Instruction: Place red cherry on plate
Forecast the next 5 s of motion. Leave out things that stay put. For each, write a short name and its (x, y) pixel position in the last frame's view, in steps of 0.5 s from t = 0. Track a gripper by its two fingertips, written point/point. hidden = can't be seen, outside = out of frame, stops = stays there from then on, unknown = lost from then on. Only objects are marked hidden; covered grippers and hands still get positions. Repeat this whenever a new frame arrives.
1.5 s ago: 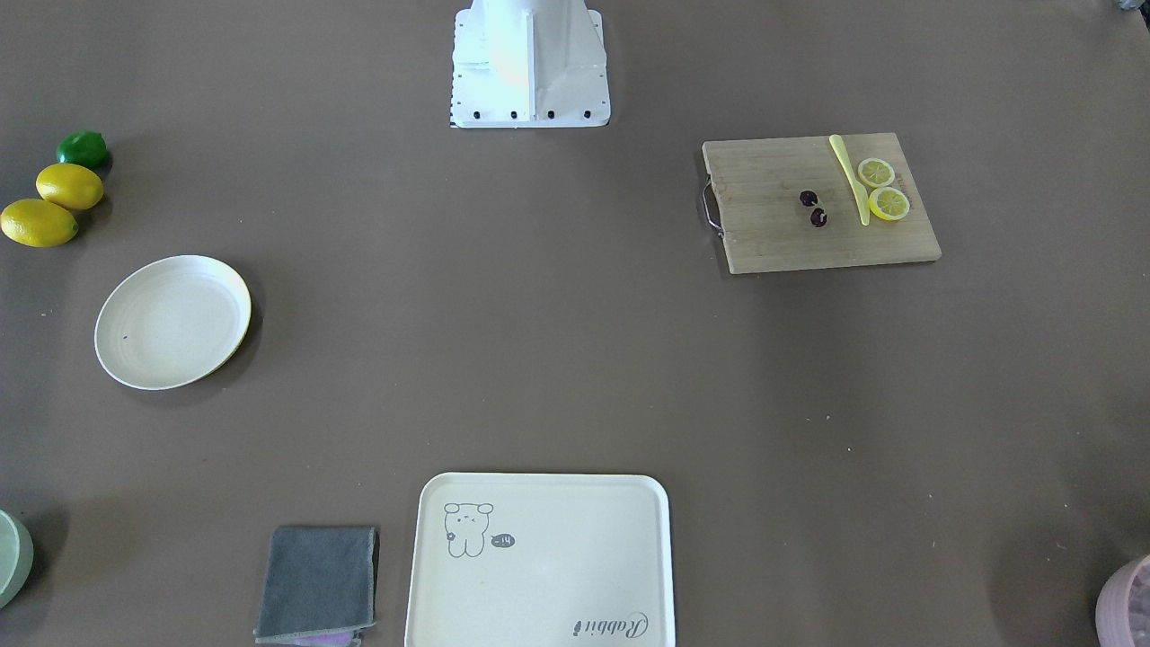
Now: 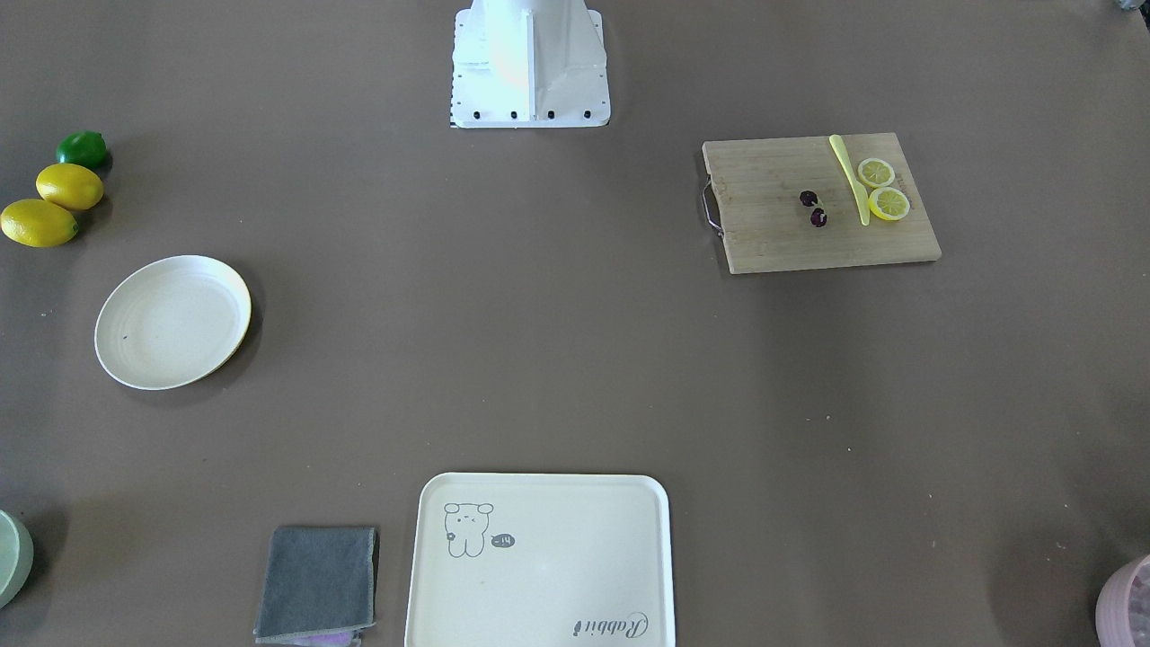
robot's right gripper: outside outside outside outside outside outside outside outside outside outside (8, 389)/outside

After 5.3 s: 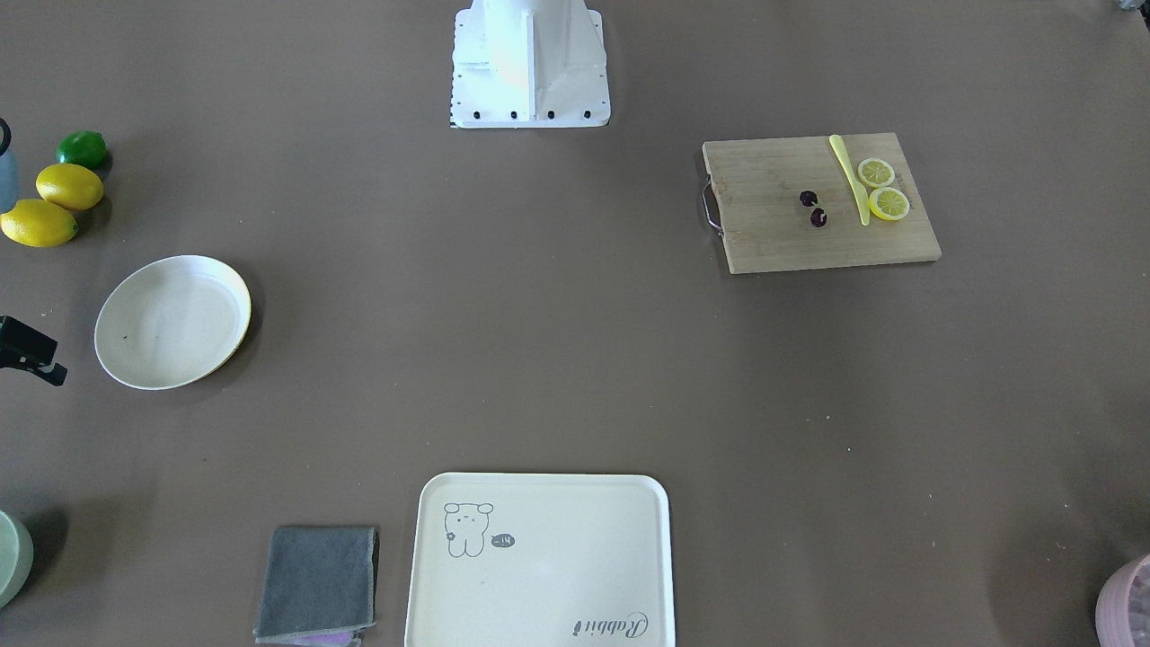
round white plate: (172, 322) (172, 322) (173, 322) (174, 330) (197, 338) (247, 345) (363, 350) (444, 340) (492, 325) (539, 311) (539, 311)
robot's left gripper: outside outside outside outside outside outside outside outside outside outside outside/(1125, 294)
robot's right gripper: (59, 380)/outside (118, 350)/(51, 368) (125, 344)/(65, 362) (103, 357)/(92, 360) (109, 357)/(104, 358) (132, 358)/(129, 359) (311, 366)/(308, 367) (451, 334)/(448, 335) (475, 316)/(472, 316) (476, 318)/(455, 323) (449, 329)/(388, 336)

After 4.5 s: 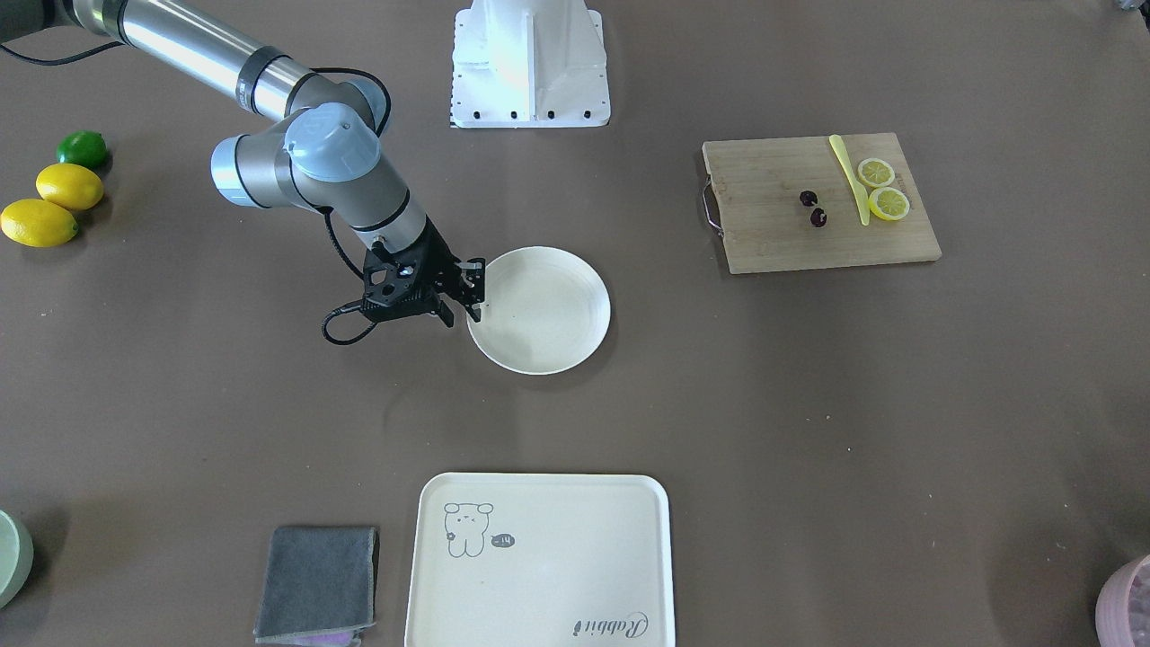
pair of dark red cherries: (814, 208) (814, 208) (814, 208) (814, 208) (814, 208) (814, 208) (814, 208) (797, 222) (780, 235) (732, 253) (613, 281)
robot's left gripper: outside outside/(1125, 294) (1019, 280)/(951, 277) (927, 241)/(864, 247) (861, 218)/(804, 227) (848, 208)/(800, 215) (837, 209)/(808, 213) (827, 208)/(826, 209) (849, 211)/(848, 211) (744, 257)/(743, 258) (616, 281)/(615, 281)
robot's right gripper: (476, 318)/(455, 323) (449, 329)/(388, 336) (343, 350)/(272, 359) (291, 362)/(219, 373) (287, 364)/(214, 375) stops

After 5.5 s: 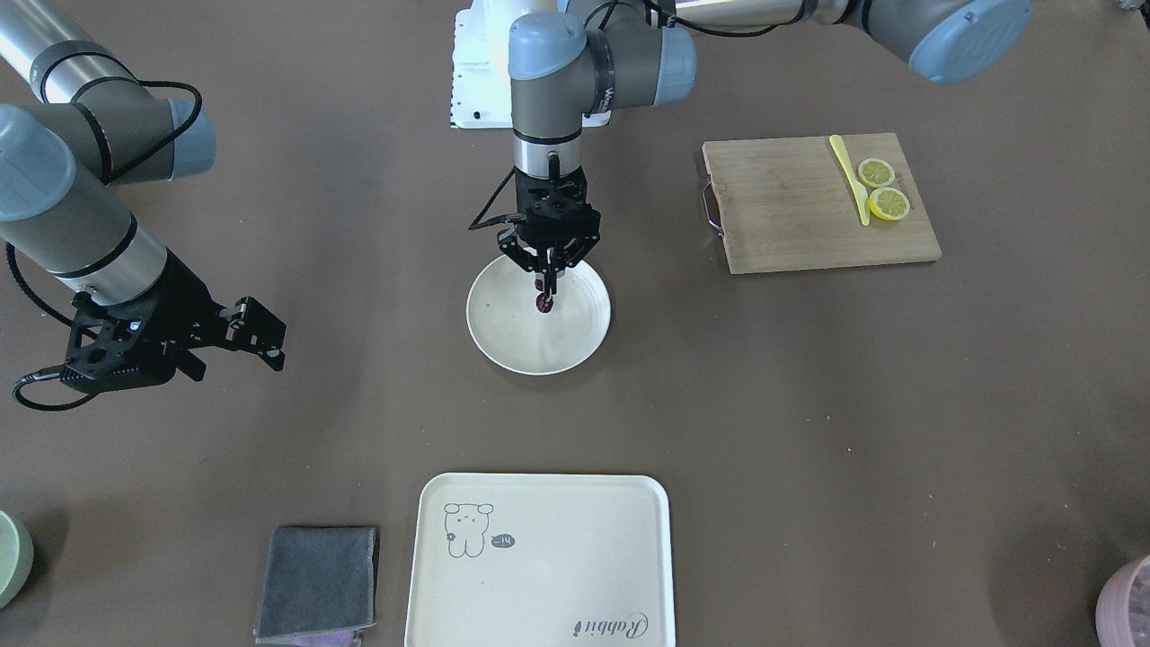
robot's left gripper: (550, 294)/(548, 294) (541, 293)/(525, 294) (620, 295)/(550, 292) (867, 328)/(781, 310) (1122, 338)/(1025, 327) outside outside outside outside stops
robot's right gripper: (279, 364)/(206, 374) (273, 366)/(199, 375) (238, 374)/(163, 380) (98, 376)/(12, 383) outside outside outside outside outside outside outside

